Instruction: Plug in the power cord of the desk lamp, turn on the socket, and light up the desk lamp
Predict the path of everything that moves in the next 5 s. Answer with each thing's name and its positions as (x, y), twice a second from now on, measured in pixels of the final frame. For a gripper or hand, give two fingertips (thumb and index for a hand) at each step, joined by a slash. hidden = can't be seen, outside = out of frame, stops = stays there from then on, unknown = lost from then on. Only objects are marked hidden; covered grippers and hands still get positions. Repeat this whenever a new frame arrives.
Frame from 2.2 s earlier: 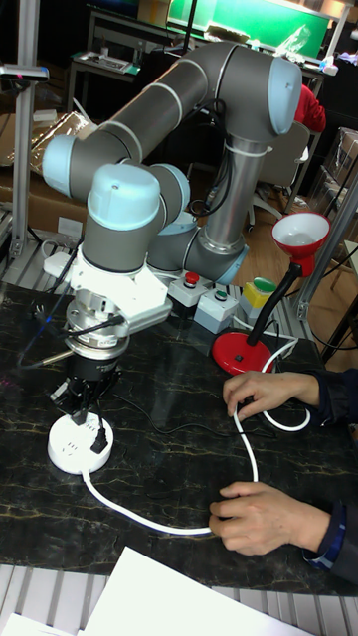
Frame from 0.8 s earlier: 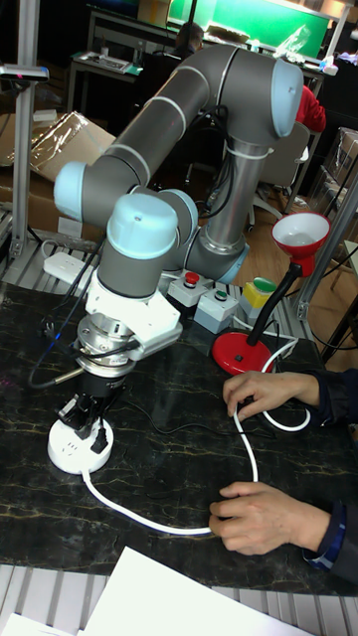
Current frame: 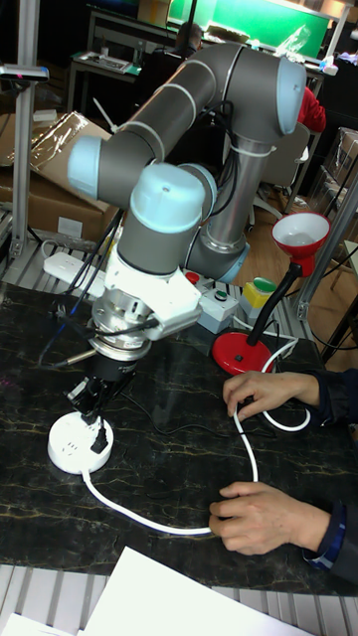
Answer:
robot gripper: (85, 420)/(91, 423) (78, 421)/(84, 424) (70, 422)/(75, 425) (65, 423)/(70, 426) (72, 421)/(78, 424) (79, 420)/(86, 421) (80, 424)/(87, 426) (81, 429)/(88, 431) (82, 434)/(89, 435) (83, 436)/(90, 438) (83, 437)/(90, 439)

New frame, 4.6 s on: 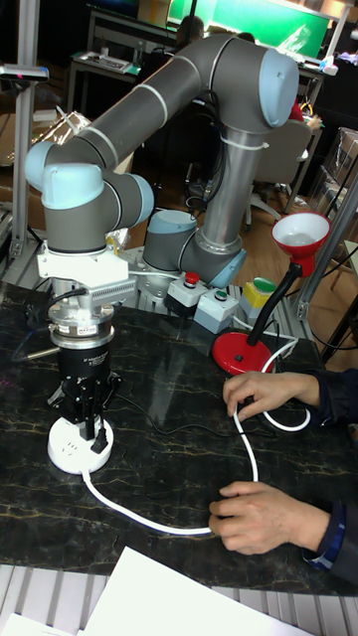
round white power socket: (80, 443) (80, 443) (77, 441) (74, 439) (72, 438) (72, 438) (72, 438) (69, 436) (66, 435) stops
black power plug: (100, 442) (100, 442) (98, 439) (95, 437) (92, 435) (92, 435) (92, 435) (90, 433) (88, 431) stops
robot gripper: (83, 437)/(90, 439) (83, 437)/(90, 439) (78, 435)/(85, 437) (74, 433)/(80, 435) (69, 431)/(76, 433) (73, 428)/(80, 429) (73, 430)/(79, 432) (68, 429)/(74, 431) (63, 427)/(70, 429) (61, 427)/(67, 429) (64, 429)/(71, 431)

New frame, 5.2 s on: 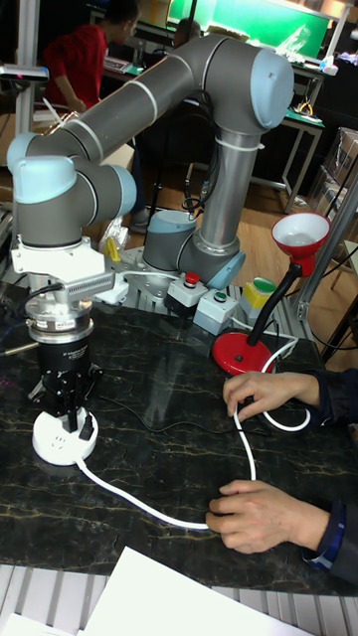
round white power socket: (65, 434) (60, 432) (56, 430) (57, 430) (61, 432) (78, 440) (91, 447) stops
black power plug: (87, 429) (83, 426) (79, 422) (79, 423) (83, 424) (100, 431) (114, 437) stops
red desk lamp: (271, 300) (271, 300) (271, 300) (271, 300) (271, 300) (270, 300) (270, 300) (224, 306) (205, 302) (191, 300) (193, 301)
robot gripper: (66, 430)/(73, 431) (60, 427)/(67, 428) (54, 424)/(60, 425) (43, 402)/(50, 404) (48, 387)/(54, 388) (105, 372)/(112, 374) (150, 361)/(157, 362) (139, 367)/(146, 368) (151, 363)/(158, 365) (161, 360)/(167, 362) (156, 360)/(162, 362)
hand on the left: (220, 490)/(210, 509) (220, 489)/(209, 509) (220, 489)/(209, 508) (221, 489)/(217, 506) (224, 488)/(225, 504) (240, 481)/(240, 502) (253, 476)/(251, 500) (251, 476)/(248, 501) (250, 475)/(246, 500) stops
hand on the right: (239, 418)/(230, 415) (240, 418)/(231, 416) (240, 419)/(231, 416) (241, 419)/(232, 416) (243, 410)/(234, 407) (252, 362)/(243, 357) (260, 324)/(251, 317) (205, 336)/(195, 330) (189, 342)/(182, 332) (177, 346)/(171, 334) (180, 348)/(171, 338)

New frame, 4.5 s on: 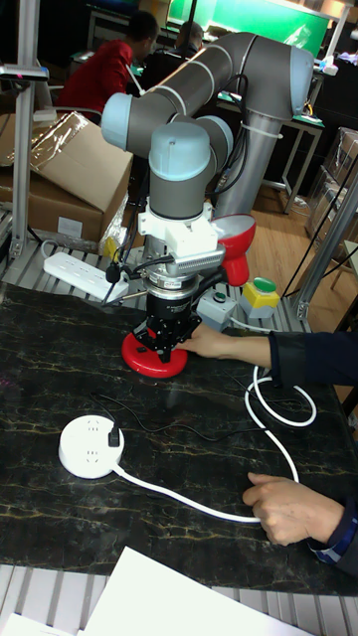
red desk lamp: (191, 300) (193, 301) (195, 302) (198, 304) (202, 306) (196, 304) (189, 302) (186, 301) stops
robot gripper: (161, 360)/(167, 362) (156, 360)/(162, 362) (151, 360)/(157, 362) (157, 363)/(163, 365) (168, 369)/(174, 371) (169, 372)/(175, 374) (171, 375)/(177, 377) (165, 375)/(171, 376) (147, 370)/(153, 372) (129, 365)/(135, 367) (100, 346)/(107, 348)
hand on the right: (177, 346)/(171, 334) (180, 348)/(171, 338) (183, 350)/(172, 342) (187, 351)/(175, 344) (191, 354)/(179, 345) (186, 352)/(171, 343) (180, 351)/(162, 342) (177, 350)/(158, 341) stops

